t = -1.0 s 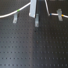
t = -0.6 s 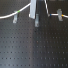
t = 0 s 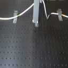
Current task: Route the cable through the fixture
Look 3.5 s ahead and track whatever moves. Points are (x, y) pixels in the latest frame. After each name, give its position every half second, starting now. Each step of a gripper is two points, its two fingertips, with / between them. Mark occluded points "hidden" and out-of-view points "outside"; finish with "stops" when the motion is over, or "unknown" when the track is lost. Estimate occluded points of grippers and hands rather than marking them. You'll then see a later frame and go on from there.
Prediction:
white cable with colored bands: (34, 12) (34, 13) (34, 14) (34, 15) (34, 16) (34, 16) (34, 17) (34, 18)
robot gripper: (41, 3)/(41, 0) (35, 5)/(35, 3) (34, 8)/(34, 6) (33, 10)/(33, 8) (32, 12)/(32, 9) (31, 13)/(31, 11) (31, 15)/(31, 13) (31, 19)/(31, 17)

